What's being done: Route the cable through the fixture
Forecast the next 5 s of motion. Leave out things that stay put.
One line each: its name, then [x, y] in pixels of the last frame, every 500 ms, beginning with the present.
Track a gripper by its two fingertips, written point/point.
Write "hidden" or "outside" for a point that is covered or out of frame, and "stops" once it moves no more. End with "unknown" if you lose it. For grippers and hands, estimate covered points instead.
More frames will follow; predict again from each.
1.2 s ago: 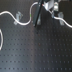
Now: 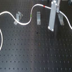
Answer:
robot gripper: [57, 13]/[58, 11] [58, 13]/[58, 11] [58, 13]/[58, 11] [58, 13]/[57, 11] [57, 14]/[57, 12] [57, 19]/[57, 17] [58, 19]/[57, 17] [58, 18]/[57, 16] [56, 18]/[56, 16] [57, 18]/[56, 16] [58, 18]/[58, 16]

